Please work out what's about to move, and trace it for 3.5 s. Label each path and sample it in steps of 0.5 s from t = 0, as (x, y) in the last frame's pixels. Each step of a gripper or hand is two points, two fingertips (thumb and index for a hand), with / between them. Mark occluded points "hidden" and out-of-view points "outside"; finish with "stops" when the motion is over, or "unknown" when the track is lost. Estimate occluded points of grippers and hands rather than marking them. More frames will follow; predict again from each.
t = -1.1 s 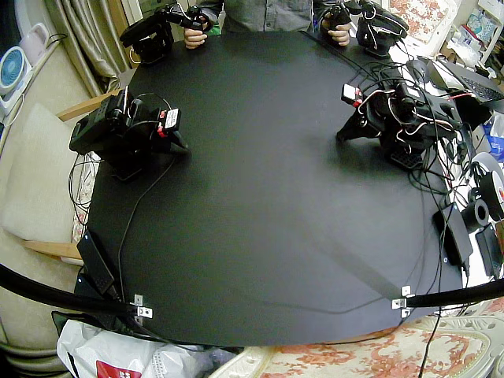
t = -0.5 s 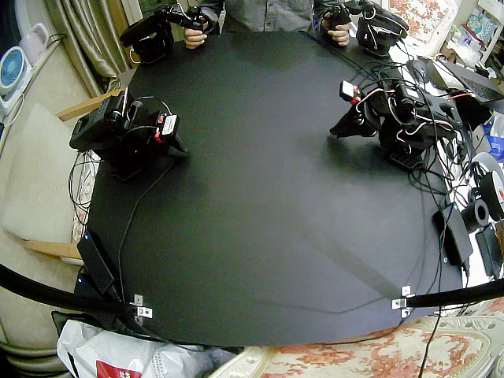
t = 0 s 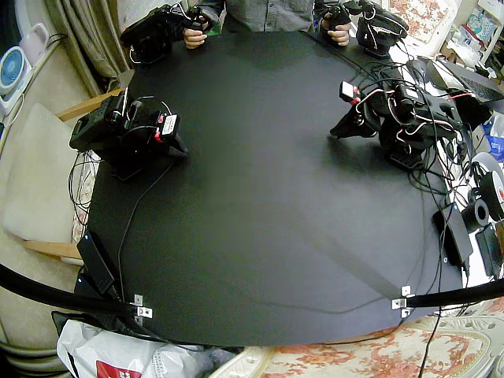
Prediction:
right gripper: (329, 132)/(333, 136) (329, 115)/(332, 120) (339, 68)/(341, 75) (351, 29)/(353, 37) (340, 14)/(342, 22) outside (338, 126)/(342, 132) (339, 143)/(342, 147)
hand with red bracelet: outside (341, 53)/(368, 14) (395, 103)/(427, 36) (416, 75)/(453, 67) (386, 25)/(449, 140) (197, 0)/(197, 0) outside outside
operator hand on the right: (324, 22)/(331, 28) (324, 22)/(331, 28) outside outside outside outside (331, 15)/(341, 22) (333, 21)/(346, 30)

